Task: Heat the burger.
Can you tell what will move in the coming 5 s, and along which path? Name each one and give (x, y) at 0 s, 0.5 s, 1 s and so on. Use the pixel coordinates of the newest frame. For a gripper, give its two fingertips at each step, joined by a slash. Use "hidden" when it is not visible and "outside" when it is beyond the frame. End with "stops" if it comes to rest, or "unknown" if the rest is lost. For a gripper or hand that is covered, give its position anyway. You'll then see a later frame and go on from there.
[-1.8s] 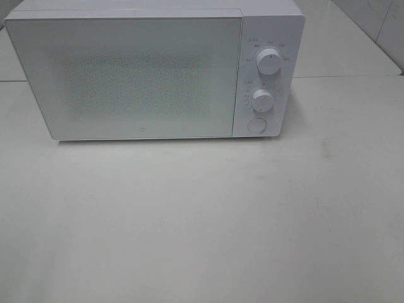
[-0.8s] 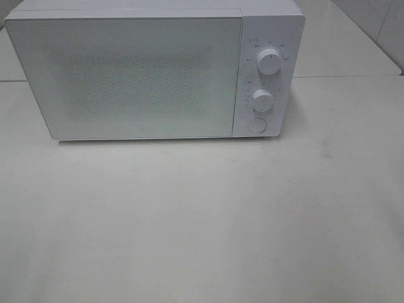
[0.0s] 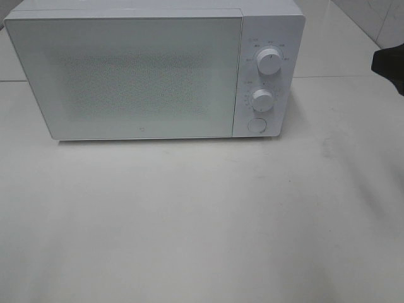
black robot gripper: (377, 56)/(383, 54) (367, 84)/(375, 84) (347, 100)/(354, 100) (310, 126)/(317, 126) (275, 134)/(281, 134) (250, 137)/(255, 136) (261, 139)/(264, 136) (266, 148)/(267, 144) (270, 150)/(270, 146) (264, 144)/(264, 140) (257, 136)/(257, 132)

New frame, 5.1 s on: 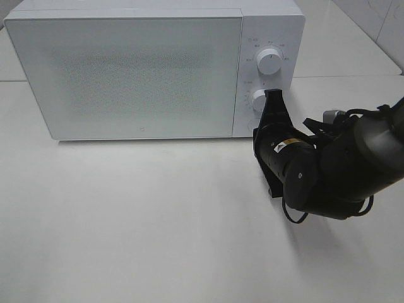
white microwave door: (129, 76) (129, 76) (129, 76) (129, 76) (129, 78) (110, 110) (93, 127) (87, 131) stops
black robot gripper: (256, 134)/(256, 130) (255, 129)/(255, 126) (255, 128)/(255, 124) (254, 127)/(254, 123) (254, 126)/(254, 122) (254, 126)/(254, 122) (254, 125)/(254, 121) (254, 123)/(254, 119) (251, 130)/(252, 126) (246, 144)/(248, 140) (244, 170)/(247, 168)

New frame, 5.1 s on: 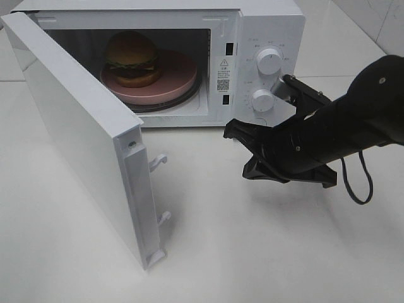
black robot gripper: (244, 175)/(247, 174) (261, 174)/(267, 175) (277, 164)/(286, 168) (261, 147)/(268, 160) (232, 129)/(241, 144) (203, 112)/(213, 129) (187, 109)/(194, 127) (171, 106)/(174, 124) (157, 102)/(158, 122) (152, 100)/(153, 120) (157, 97)/(157, 116)

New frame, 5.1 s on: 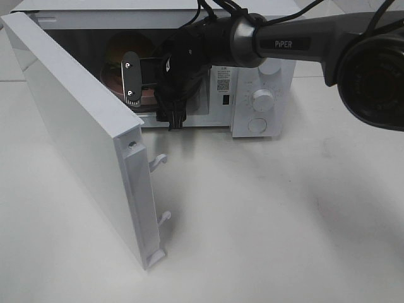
pink plate: (149, 77) (152, 78) (155, 78) (157, 79) (154, 85) (146, 89) (147, 90) (160, 97) (181, 109) (204, 122) (233, 137)
burger: (132, 59) (135, 60) (139, 60) (140, 62) (135, 70) (126, 74) (126, 73) (137, 80) (157, 88) (179, 95) (204, 105)
black robot gripper: (158, 96)/(158, 115) (159, 97)/(159, 112) (160, 99)/(161, 109) (162, 100)/(162, 109) (161, 107)/(163, 117) (158, 113)/(160, 122) (163, 116)/(166, 126) (179, 126)/(182, 136) (202, 141)/(206, 153) (228, 158)/(233, 172) (257, 179)/(264, 194)

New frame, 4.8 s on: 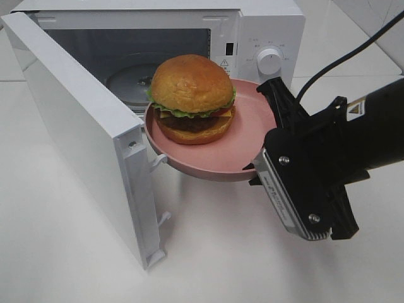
pink plate: (218, 129) (254, 149) (329, 150) (392, 150) hidden hidden hidden hidden hidden (403, 225) (403, 226)
burger: (192, 99) (223, 114) (297, 114) (384, 112) hidden hidden hidden hidden hidden hidden hidden
black robot gripper: (243, 169)/(249, 183) (279, 195)/(286, 209) (347, 198)/(353, 214) outside outside outside outside (403, 232)/(403, 245) (402, 229)/(402, 241) (394, 221)/(390, 233) (390, 221)/(383, 232)

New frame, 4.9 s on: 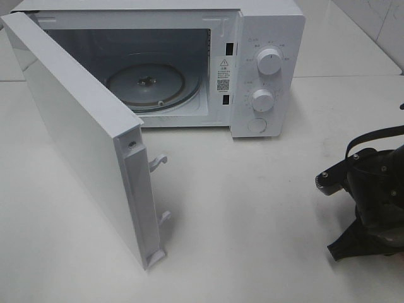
black robot gripper: (390, 221)/(384, 232) (392, 220)/(381, 232) (394, 219)/(378, 232) (397, 218)/(375, 233) (401, 215)/(381, 231) outside outside outside outside outside outside

